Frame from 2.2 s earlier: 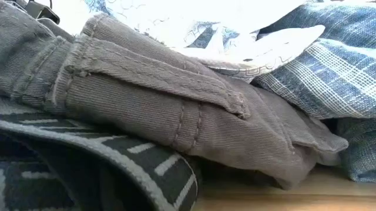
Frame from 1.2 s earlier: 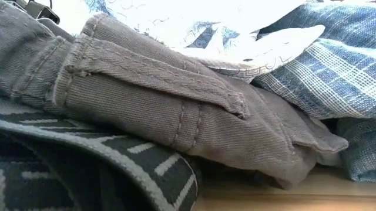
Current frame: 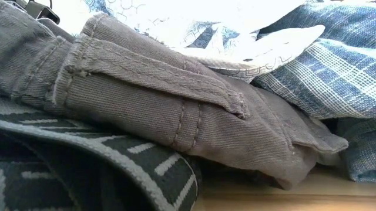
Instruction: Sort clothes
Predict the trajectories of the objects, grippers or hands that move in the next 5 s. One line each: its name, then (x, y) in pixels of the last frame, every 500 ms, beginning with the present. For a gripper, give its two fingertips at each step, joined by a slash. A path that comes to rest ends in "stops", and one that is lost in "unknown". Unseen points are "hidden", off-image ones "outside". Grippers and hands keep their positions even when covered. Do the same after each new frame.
white patterned shirt: (191, 34) (191, 34) (191, 34) (191, 34) (189, 35) (185, 36) (164, 25) hidden hidden hidden hidden

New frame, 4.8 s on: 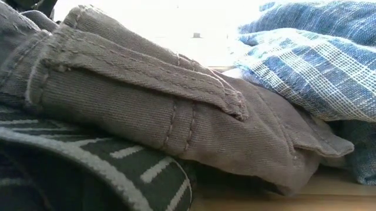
light blue plaid shirt: (323, 82) (323, 82) (323, 82) (326, 81) (330, 78) (337, 61) (316, 24) (283, 15) (260, 30) (263, 38) hidden
plain white garment: (291, 105) (291, 105) (291, 105) (291, 105) (291, 105) (292, 102) (293, 98) stops
right gripper: outside outside outside outside outside outside outside outside outside (264, 43)/(275, 43) (261, 53)/(272, 53)

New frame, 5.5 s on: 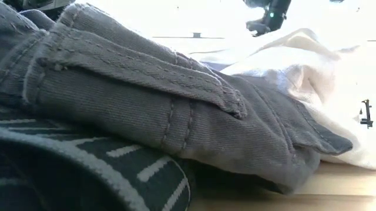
plain white garment: (294, 97) (294, 97) (294, 97) (294, 97) (294, 97) (294, 97) (294, 97) (293, 96) (291, 94) (284, 94) (270, 73)
right gripper: (258, 64)/(269, 64) (257, 67)/(268, 67) (256, 70)/(267, 70) (267, 66)/(279, 66) (273, 79)/(284, 79) (266, 70)/(278, 70) (276, 29)/(284, 27) (259, 29)/(325, 20) (232, 61)/(279, 60) (247, 63)/(263, 63) outside

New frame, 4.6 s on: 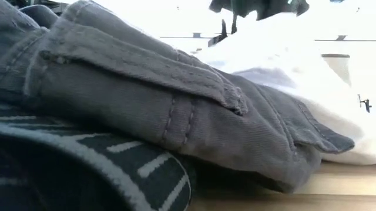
plain white garment: (282, 94) (267, 67) (239, 21) (283, 23) (264, 35) hidden hidden hidden hidden hidden hidden
beige fabric bin: (291, 97) (291, 97) (291, 97) (291, 97) (291, 97) (292, 97) (292, 97) (293, 97) (294, 97) (298, 97) (300, 97)
right gripper: (253, 62)/(261, 62) outside outside outside (271, 26)/(277, 27) (270, 28)/(276, 31) (268, 31)/(274, 36) (262, 58)/(272, 62) (261, 75)/(273, 77) (266, 74)/(279, 76) (264, 65)/(278, 68)

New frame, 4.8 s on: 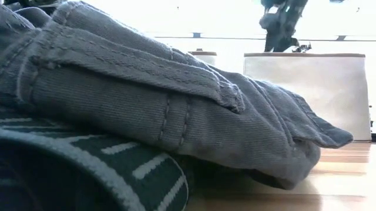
gray cargo pants: (157, 94) (157, 94) (157, 94) (157, 94) (159, 94) (164, 90) (167, 79) (170, 67) (173, 79) (169, 79) (170, 83)
black underwear with patterned waistband: (86, 164) (86, 164) (86, 164) (86, 164) (86, 164) (83, 159) (82, 145) (81, 132) stops
right gripper: (269, 73)/(282, 75) (256, 52)/(272, 58) (243, 30)/(261, 41) (194, 64)/(211, 64) (189, 54)/(203, 40) (198, 87)/(223, 96) (174, 55)/(191, 61) (150, 23)/(159, 26) (150, 12)/(159, 15) (150, 15)/(159, 18) (144, 15)/(162, 22)

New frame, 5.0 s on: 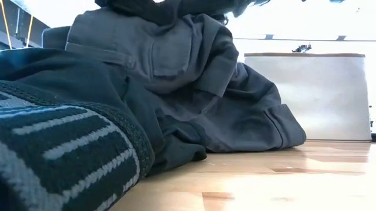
gray cargo pants: (170, 83) (185, 47) (179, 13) (167, 45) hidden hidden hidden hidden hidden hidden hidden
left gripper: (150, 26)/(162, 25) outside outside (150, 38)/(162, 36) (153, 70)/(165, 67) (178, 53)/(187, 48) (174, 68)/(185, 64) (179, 70)/(189, 66) outside outside (56, 79)/(100, 79)

